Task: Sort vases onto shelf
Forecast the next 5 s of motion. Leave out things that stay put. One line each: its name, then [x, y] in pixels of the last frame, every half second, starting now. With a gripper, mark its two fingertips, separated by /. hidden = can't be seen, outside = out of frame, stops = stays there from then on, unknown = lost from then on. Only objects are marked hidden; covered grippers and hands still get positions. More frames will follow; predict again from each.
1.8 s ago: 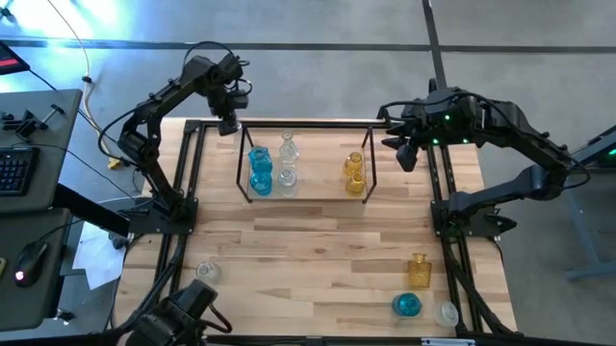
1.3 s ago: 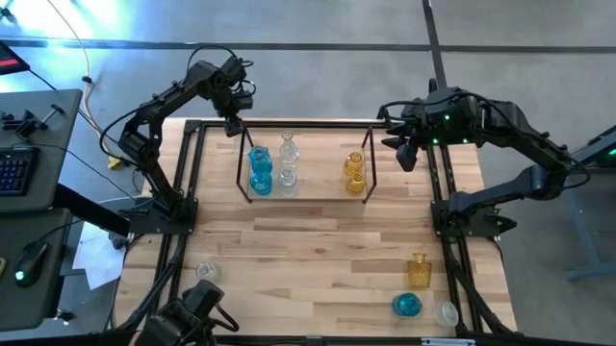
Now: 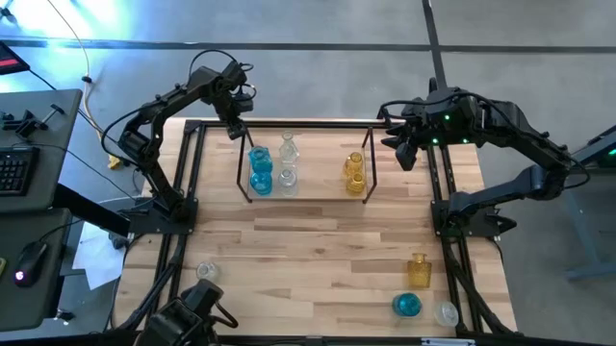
clear glass vase: [234, 150] [234, 150] [233, 149] [230, 148] [223, 143] [220, 124] [230, 103] [264, 94] [300, 110] [316, 145] [321, 173]
robot's left gripper: [237, 125]/[239, 131] [234, 128]/[237, 134] [229, 130]/[232, 136] [221, 128]/[225, 134] [212, 129]/[216, 135] [207, 108]/[212, 115] [212, 88]/[217, 95] [246, 78]/[250, 86] [286, 95]/[289, 104] [310, 130]/[311, 139] [317, 157]/[317, 166]

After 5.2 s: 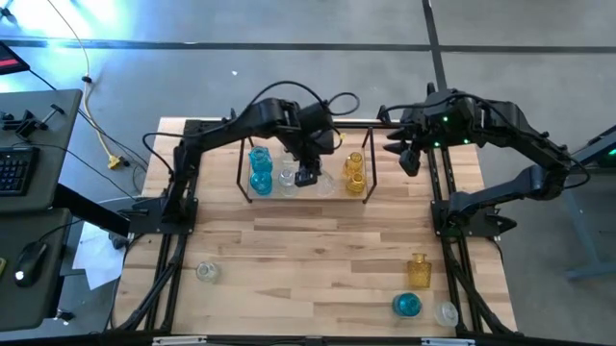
clear glass vase: [323, 181] [317, 180] [313, 180] stops

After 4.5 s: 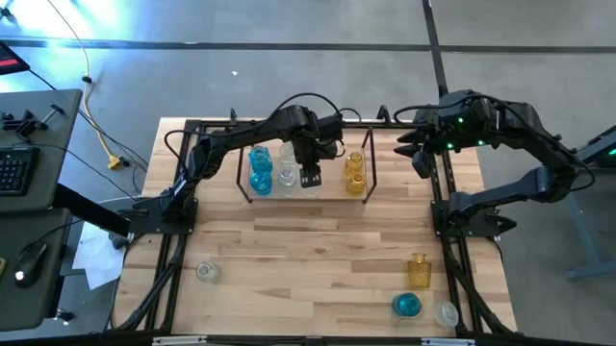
robot's left gripper: [311, 168]/[312, 176] [311, 169]/[312, 180] [308, 155]/[310, 166] [310, 147]/[312, 159] [311, 144]/[311, 146] [311, 151]/[311, 151] [309, 155]/[309, 155] [309, 155]/[309, 155] [309, 157]/[309, 157] [308, 161]/[308, 161] [305, 143]/[305, 143]

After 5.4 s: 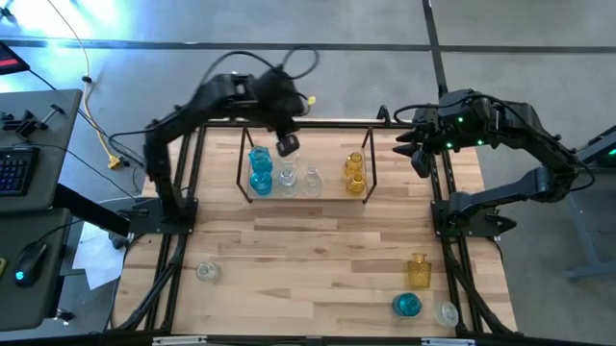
robot's left gripper: [298, 128]/[298, 129] [282, 142]/[282, 142] [251, 153]/[252, 154] [242, 164]/[242, 164] [242, 165]/[242, 166] [246, 164]/[246, 165] [261, 166]/[261, 167] [264, 169]/[264, 169] [270, 171]/[270, 172] [273, 176]/[273, 177] [273, 176]/[273, 177]
robot's right gripper: [393, 149]/[395, 141] [380, 187]/[383, 180] [359, 221]/[362, 215] [377, 297]/[382, 291] [388, 304]/[393, 299] [405, 306]/[407, 297] [410, 305]/[412, 295] [410, 312]/[413, 302] [413, 315]/[423, 301] [406, 320]/[417, 306] [408, 315]/[420, 301]

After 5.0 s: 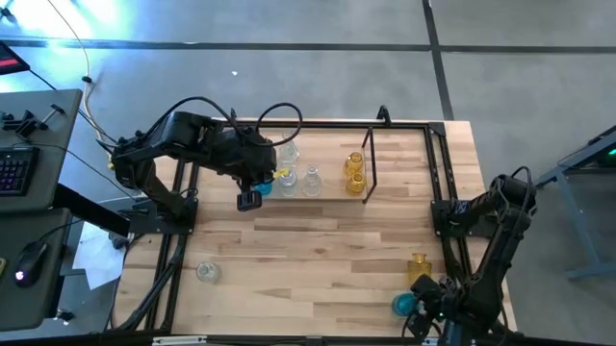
robot's right gripper: [408, 315]/[420, 301] [407, 312]/[419, 300] [406, 313]/[419, 301] [407, 309]/[421, 300] [392, 313]/[407, 306] [394, 311]/[410, 305] [394, 314]/[410, 307] [395, 313]/[411, 306] [389, 318]/[405, 311] [395, 316]/[400, 313] [397, 313]/[397, 313]

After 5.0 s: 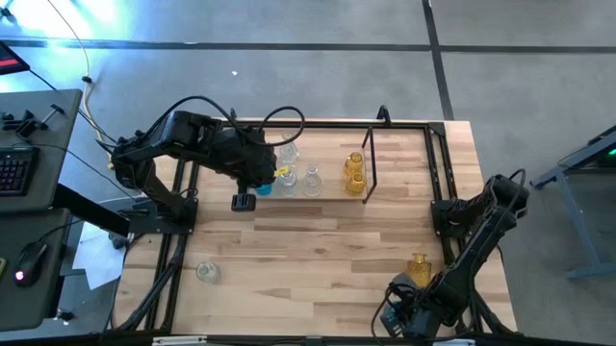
blue glass vase: [402, 307] [379, 298] [356, 256] [333, 213] [309, 173] [292, 149] [291, 164] [300, 204] [317, 229] [331, 242] hidden
robot's left gripper: [272, 180]/[272, 181] [271, 157]/[271, 157] [221, 111]/[221, 112] [207, 112]/[207, 112] [203, 104]/[204, 104] [196, 93]/[197, 94] [200, 97]/[200, 98] [195, 103]/[196, 104] [186, 104]/[186, 104] [186, 106]/[186, 107] [188, 111]/[188, 112]
robot's right gripper: [397, 313]/[397, 313] [380, 300]/[380, 300] [359, 281]/[359, 281] [337, 233]/[337, 233] [320, 171]/[320, 171] [300, 143]/[300, 143] [308, 169]/[308, 169] [299, 209]/[299, 209] [318, 231]/[318, 231] [337, 244]/[337, 244] [337, 255]/[337, 255]

